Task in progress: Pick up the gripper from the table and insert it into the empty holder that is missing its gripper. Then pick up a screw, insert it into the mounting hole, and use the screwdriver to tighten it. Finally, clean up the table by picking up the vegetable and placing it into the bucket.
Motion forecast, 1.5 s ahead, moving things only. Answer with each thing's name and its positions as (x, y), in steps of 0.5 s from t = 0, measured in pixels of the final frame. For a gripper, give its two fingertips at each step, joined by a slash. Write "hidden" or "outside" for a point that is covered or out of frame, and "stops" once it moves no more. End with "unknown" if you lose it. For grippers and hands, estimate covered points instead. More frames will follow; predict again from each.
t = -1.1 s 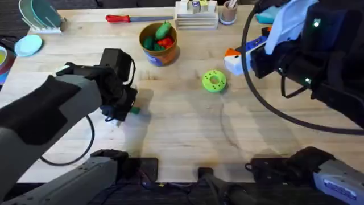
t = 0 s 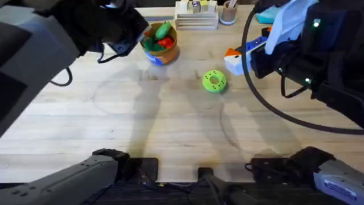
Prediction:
green toy bean bundle: (144, 40) (158, 40) stops
left gripper: (148, 33)/(142, 39) (168, 17)/(137, 41) (170, 15)/(133, 36) (173, 54)/(156, 64)
right gripper: (227, 51)/(225, 58) (227, 54)/(225, 60) (230, 65)/(229, 72) (258, 77)/(258, 83)

